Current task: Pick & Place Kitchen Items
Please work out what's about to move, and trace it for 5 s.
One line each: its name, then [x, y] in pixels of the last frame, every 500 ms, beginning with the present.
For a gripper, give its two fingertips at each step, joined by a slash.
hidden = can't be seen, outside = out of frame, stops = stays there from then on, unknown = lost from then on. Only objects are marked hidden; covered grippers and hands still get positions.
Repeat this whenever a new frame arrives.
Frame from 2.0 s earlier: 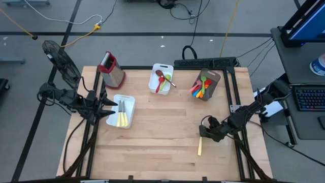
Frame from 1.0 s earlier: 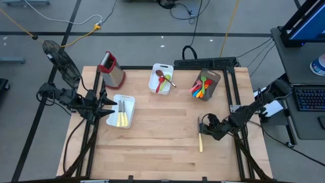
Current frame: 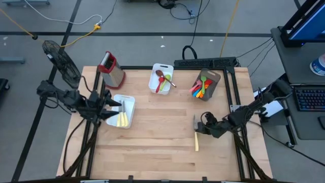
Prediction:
knife with pale yellow handle: [196, 133] [191, 128] [187, 122] [182, 117] [182, 116] [182, 115] [181, 111] [181, 111] [174, 111] [145, 103] [123, 106]
robot's left gripper: [122, 105]/[119, 113] [140, 114]/[139, 121] [156, 118]/[155, 121] [172, 120]/[173, 123] [181, 121]/[183, 123] [182, 119]/[184, 120] [183, 114]/[185, 115] [187, 117]/[187, 117] [181, 120]/[181, 121] [154, 109]/[155, 109] [120, 111]/[121, 111]
robot's right gripper: [196, 131]/[196, 131] [186, 124]/[186, 124] [182, 116]/[182, 116] [183, 115]/[183, 115] [183, 114]/[183, 114] [183, 112]/[183, 112] [182, 109]/[182, 109] [182, 108]/[182, 108] [183, 111]/[183, 110] stops

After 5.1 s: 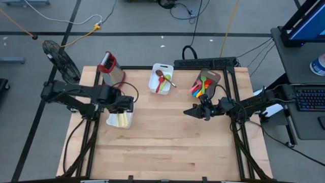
knife with pale yellow handle: [121, 107] [118, 112] [119, 114] stops
robot's left gripper: [119, 111]/[119, 111] [115, 118]/[116, 119] [117, 119]/[118, 119] [120, 117]/[122, 117] [120, 115]/[124, 115] [117, 103]/[120, 104] [120, 99]/[123, 102] [122, 101]/[123, 106] [126, 111]/[126, 115] [124, 104]/[124, 108] [124, 103]/[124, 107]
robot's right gripper: [184, 112]/[184, 112] [185, 113]/[184, 113] [185, 113]/[184, 113] [185, 113]/[184, 113] [184, 113]/[184, 113] [184, 114]/[183, 114] [183, 115]/[182, 115] [185, 110]/[185, 109] [197, 104]/[196, 103] [205, 102]/[204, 101] [202, 105]/[202, 104]

